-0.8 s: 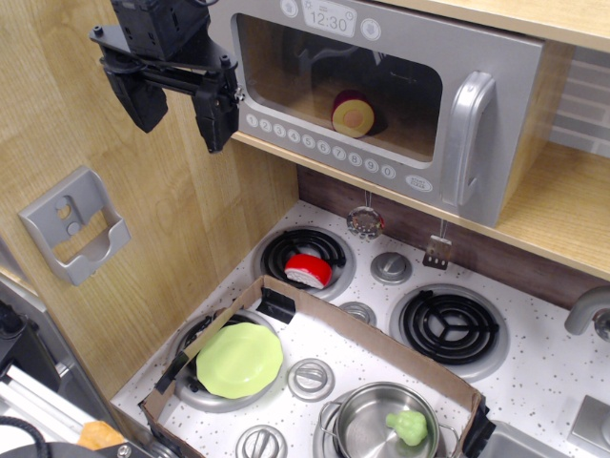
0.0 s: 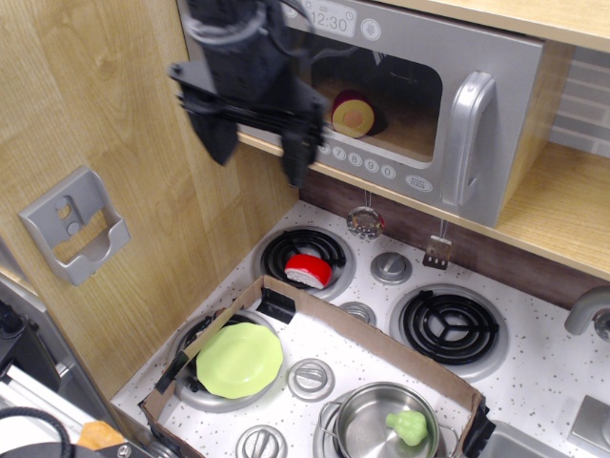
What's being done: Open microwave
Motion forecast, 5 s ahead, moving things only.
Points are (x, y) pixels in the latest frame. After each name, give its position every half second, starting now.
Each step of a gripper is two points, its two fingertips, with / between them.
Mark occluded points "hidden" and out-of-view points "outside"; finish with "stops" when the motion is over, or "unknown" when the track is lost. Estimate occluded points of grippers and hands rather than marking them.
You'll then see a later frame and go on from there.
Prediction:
grey microwave door: (360, 103) (360, 103) (360, 103) (360, 103) (355, 108) (345, 116) (323, 134) (314, 139) stops
black robot gripper: (221, 163)/(295, 185) (301, 169)/(378, 192) (366, 166)/(443, 190) (407, 151)/(480, 175) (411, 167)/(465, 185) (394, 191)/(436, 205) (310, 219)/(391, 239) (335, 273)/(431, 303) (435, 274)/(530, 327) (463, 246)/(548, 296) (431, 208)/(502, 235)

